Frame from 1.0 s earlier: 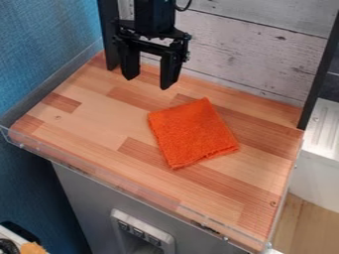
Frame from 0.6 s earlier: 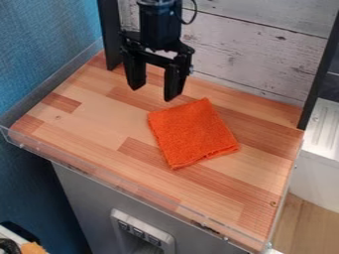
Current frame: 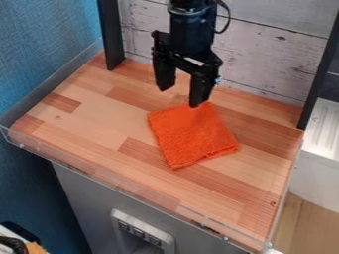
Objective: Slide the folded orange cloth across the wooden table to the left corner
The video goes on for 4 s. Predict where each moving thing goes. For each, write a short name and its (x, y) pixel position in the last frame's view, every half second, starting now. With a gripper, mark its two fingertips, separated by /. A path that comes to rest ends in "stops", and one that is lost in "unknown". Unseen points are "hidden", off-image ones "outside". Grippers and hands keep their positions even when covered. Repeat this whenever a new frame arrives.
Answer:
folded orange cloth: (192, 133) (192, 133) (192, 133) (192, 133) (183, 127) (145, 118) (111, 117) (87, 118) (75, 120)
black robot gripper: (166, 89)/(197, 106) (188, 89)/(211, 105) (204, 111)/(211, 115) (207, 128)/(212, 131) (198, 126)/(203, 128) (159, 116)/(164, 118) (126, 113)/(131, 116) (101, 112)/(108, 115) (86, 110)/(101, 113)

